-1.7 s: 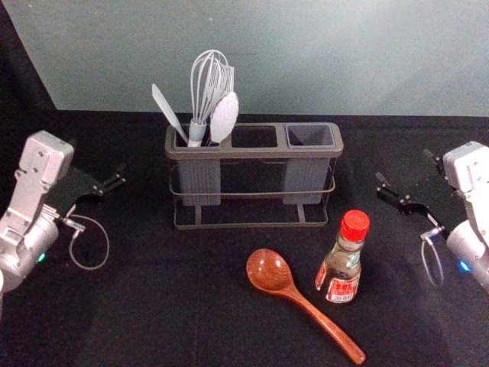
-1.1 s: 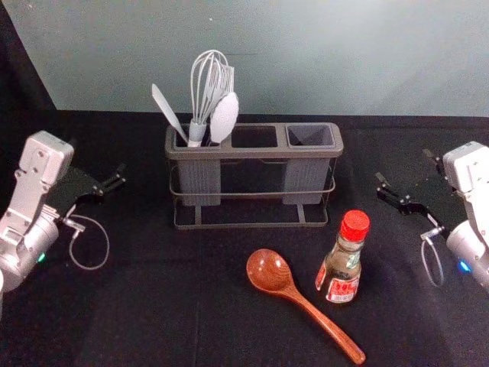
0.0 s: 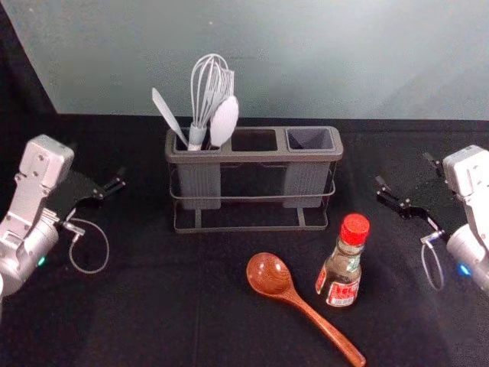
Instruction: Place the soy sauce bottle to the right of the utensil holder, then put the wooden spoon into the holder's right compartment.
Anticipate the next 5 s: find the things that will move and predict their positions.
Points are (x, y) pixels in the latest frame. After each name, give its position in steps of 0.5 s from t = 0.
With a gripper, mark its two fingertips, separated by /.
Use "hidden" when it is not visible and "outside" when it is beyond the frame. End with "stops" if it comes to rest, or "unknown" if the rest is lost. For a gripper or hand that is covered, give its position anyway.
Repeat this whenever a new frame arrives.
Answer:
robot's right gripper: (382, 187)/(426, 164) (382, 187)/(426, 164) (382, 187)/(426, 164) (382, 187)/(426, 164) (385, 189)/(430, 167) (404, 222)/(450, 197) (408, 253)/(453, 223) (391, 276)/(431, 240) (345, 266)/(382, 229) (323, 246)/(360, 212) (324, 244)/(360, 211)

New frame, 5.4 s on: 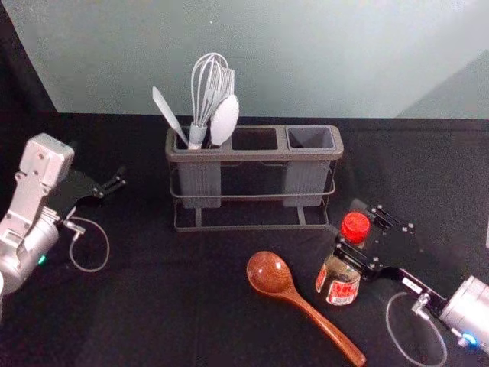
soy sauce bottle with red cap: (343, 263) (349, 255) (364, 228) (376, 198) (375, 187) (371, 181) (365, 180) stops
robot's right gripper: (330, 238)/(355, 214) (341, 229)/(356, 216) (367, 193)/(383, 181) (376, 164)/(391, 155) (373, 151)/(388, 143) (369, 143)/(383, 137) (360, 144)/(384, 133) (359, 140)/(396, 122) (354, 149)/(395, 126) (321, 201)/(360, 173) (290, 245)/(327, 216)

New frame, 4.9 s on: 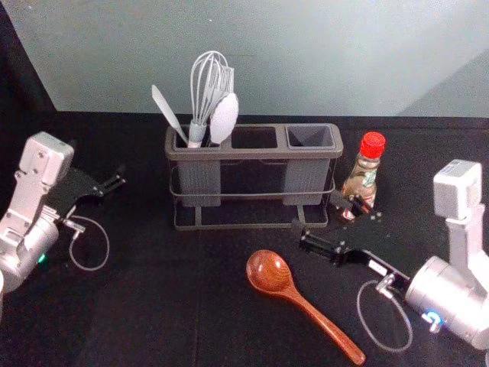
robot's right gripper: (295, 237)/(333, 208) (276, 259)/(313, 230) (276, 259)/(313, 230) (271, 262)/(308, 231) (257, 271)/(296, 235) (254, 287)/(290, 250) (247, 295)/(282, 261) (247, 293)/(283, 259) (248, 295)/(284, 260) (245, 295)/(278, 263) (247, 293)/(277, 265)

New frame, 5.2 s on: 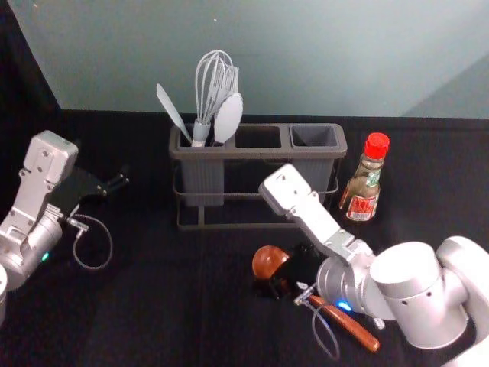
wooden spoon: (306, 292) (317, 268) (341, 225) (348, 213) (346, 205) (330, 168) (312, 106) (303, 67) (301, 65) (302, 90) (304, 115)
robot's right gripper: (253, 288)/(283, 260) (268, 256)/(302, 228) (302, 200)/(344, 177) (310, 188)/(354, 164) (310, 188)/(353, 165) (286, 145)/(329, 121) (271, 79)/(313, 58) (266, 37)/(309, 18) (263, 26)/(304, 8) (261, 61)/(300, 42) (268, 87)/(306, 69)

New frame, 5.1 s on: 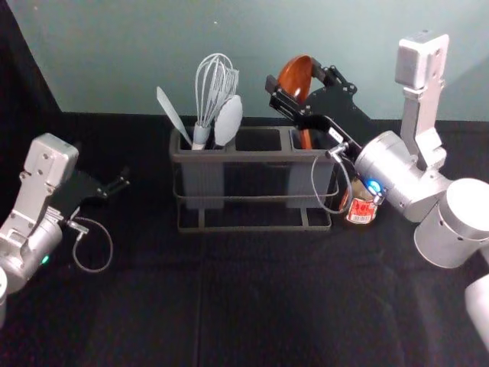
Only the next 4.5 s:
wooden spoon: (304, 120) (305, 126) (303, 135) (302, 139) stops
robot's right gripper: (268, 90)/(306, 72) (270, 100)/(307, 82) (269, 98)/(314, 78) (297, 63)/(347, 45) (397, 45)/(453, 35) (429, 106)/(483, 98) (418, 168)/(468, 161) (419, 174)/(467, 169) stops

